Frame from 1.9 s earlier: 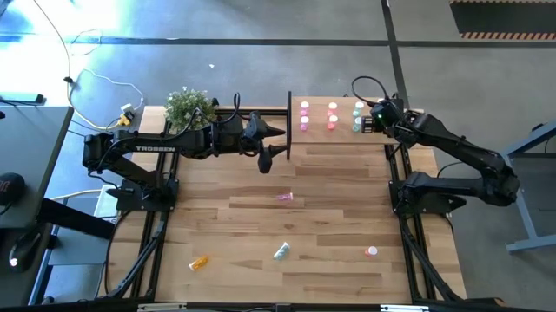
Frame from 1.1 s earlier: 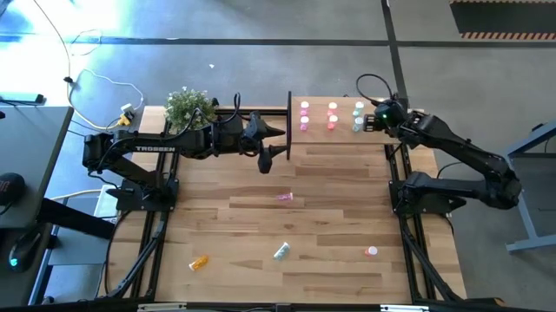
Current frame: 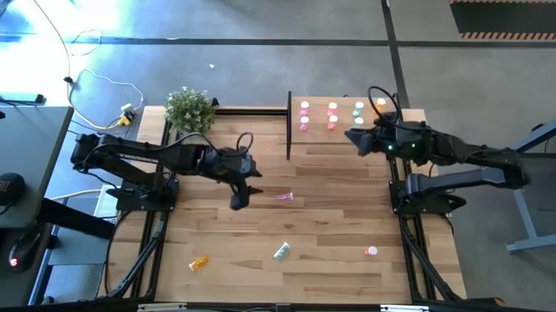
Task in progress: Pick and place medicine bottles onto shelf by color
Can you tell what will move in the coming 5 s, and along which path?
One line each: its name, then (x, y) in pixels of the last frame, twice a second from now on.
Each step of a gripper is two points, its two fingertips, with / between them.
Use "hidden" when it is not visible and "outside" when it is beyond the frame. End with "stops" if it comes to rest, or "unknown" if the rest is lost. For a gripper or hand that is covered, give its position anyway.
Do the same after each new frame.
purple medicine bottle: (285, 197) (285, 197) (285, 197) (285, 197) (285, 196) (300, 181) (310, 166) (310, 158) (310, 156) (311, 156) (314, 145)
robot's left gripper: (262, 176)/(262, 190) (271, 188)/(271, 202) (280, 191)/(281, 203) (280, 193)/(282, 204) (281, 197)/(282, 201) (293, 193)/(293, 198) (311, 167)/(311, 173) (312, 160)/(312, 165) (312, 160)/(312, 165) (312, 159)/(312, 165) (308, 152)/(311, 163)
robot's right gripper: (345, 132)/(351, 130) (326, 153)/(331, 148) (326, 152)/(331, 144) (325, 148)/(330, 141) (325, 149)/(330, 142) (323, 143)/(328, 134) (321, 154)/(324, 141) (312, 157)/(313, 144) (310, 156)/(311, 149) (310, 156)/(311, 150) (312, 146)/(314, 141)

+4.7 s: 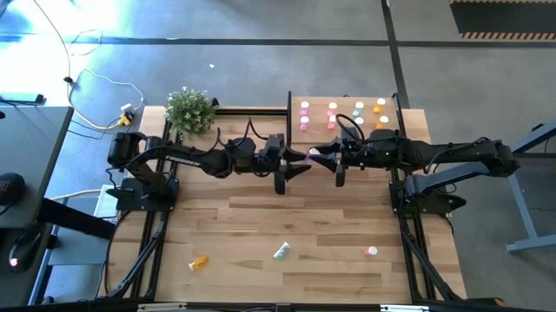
purple medicine bottle: (311, 156) (316, 138) (319, 125) (313, 129) (307, 133) stops
robot's left gripper: (311, 158)/(312, 166) (307, 147)/(310, 158) (293, 130)/(296, 140) (284, 122)/(288, 133) stops
robot's right gripper: (310, 156)/(311, 150) (314, 136)/(317, 132) (316, 123)/(320, 118) (303, 136)/(306, 130) (301, 135)/(304, 130) (301, 133)/(304, 128) (301, 134)/(305, 127) stops

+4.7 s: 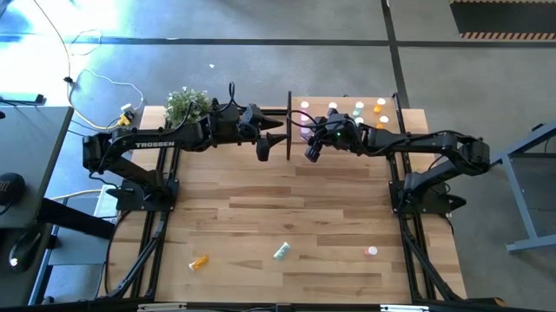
robot's left gripper: (283, 124)/(288, 136) (283, 124)/(288, 136) (282, 127)/(286, 139) (275, 143)/(277, 156) (274, 155)/(276, 169) (275, 173)/(275, 187) stops
robot's right gripper: (301, 134)/(305, 127) (300, 128)/(305, 120) (307, 133)/(312, 125) (323, 178)/(329, 171) (358, 219)/(364, 211) (379, 236)/(383, 227) (380, 250)/(380, 240) (376, 253)/(376, 243) (373, 255)/(373, 246) stops

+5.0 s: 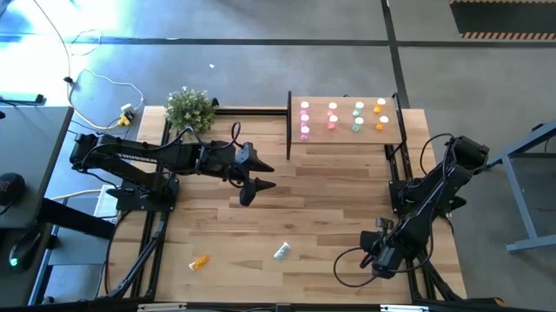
red medicine bottle: (371, 251) hidden hidden hidden hidden hidden hidden (334, 132) stops
robot's left gripper: (274, 171)/(276, 185) (275, 171)/(276, 185) (274, 155)/(276, 168) (273, 148)/(276, 162) stops
robot's right gripper: (372, 255)/(373, 249) (354, 252)/(356, 247) (331, 221)/(333, 216) (330, 174)/(333, 169) (338, 141)/(341, 136) (334, 138)/(336, 134) (334, 137)/(336, 132) (335, 135)/(337, 130) (333, 136)/(336, 128) (333, 134)/(337, 127) (336, 131)/(342, 125)

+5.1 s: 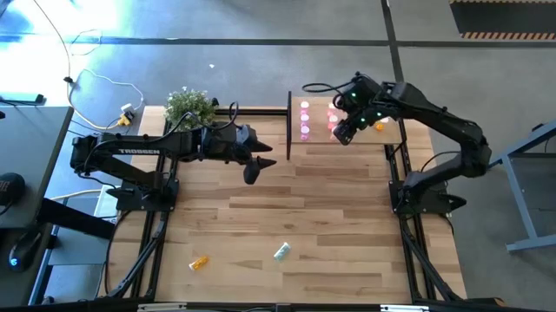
teal medicine bottle: (281, 251) (281, 251) (281, 251) (281, 251) (281, 251) (281, 251) (281, 251) (283, 253) (281, 252) (284, 243) (301, 224)
robot's left gripper: (272, 150)/(276, 162) (276, 183)/(279, 196) (279, 215)/(282, 227) (276, 232)/(281, 244) (278, 240)/(282, 253) (280, 242)/(284, 255) (279, 242)/(284, 255) (280, 243)/(284, 256) (278, 244)/(280, 253) (284, 241)/(285, 247) (300, 223)/(301, 230)
robot's right gripper: (337, 131)/(342, 125) (335, 150)/(341, 145) (339, 175)/(345, 169) (340, 186)/(347, 180) (340, 182)/(347, 176) (340, 180)/(347, 174) (339, 180)/(347, 174) (339, 180)/(346, 174) (338, 180)/(346, 174) (330, 184)/(336, 178) (322, 183)/(327, 177)

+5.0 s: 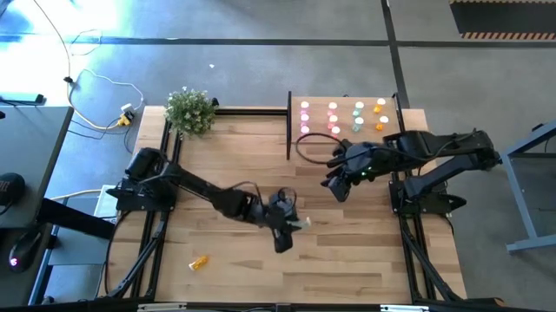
teal medicine bottle: (301, 224) (311, 201) (319, 171) (321, 148) (321, 146) (321, 146) (321, 146) (326, 142) (336, 133) hidden (359, 137)
robot's left gripper: (300, 223)/(301, 230) (310, 202)/(311, 209) (320, 175)/(321, 181) (323, 150)/(324, 156) (324, 148)/(324, 154) (324, 148)/(324, 154) (324, 149)/(324, 155) (322, 141)/(324, 153) (316, 123)/(321, 136) (305, 108)/(310, 120) (299, 104)/(305, 115)
robot's right gripper: (322, 183)/(327, 177) (332, 159)/(337, 153) (352, 124)/(358, 117) (341, 138)/(342, 125) (325, 147)/(325, 135) (322, 148)/(322, 139) (321, 148)/(321, 142) (324, 147)/(324, 142) (344, 123)/(347, 118) (373, 113)/(379, 111) (359, 134)/(364, 132)

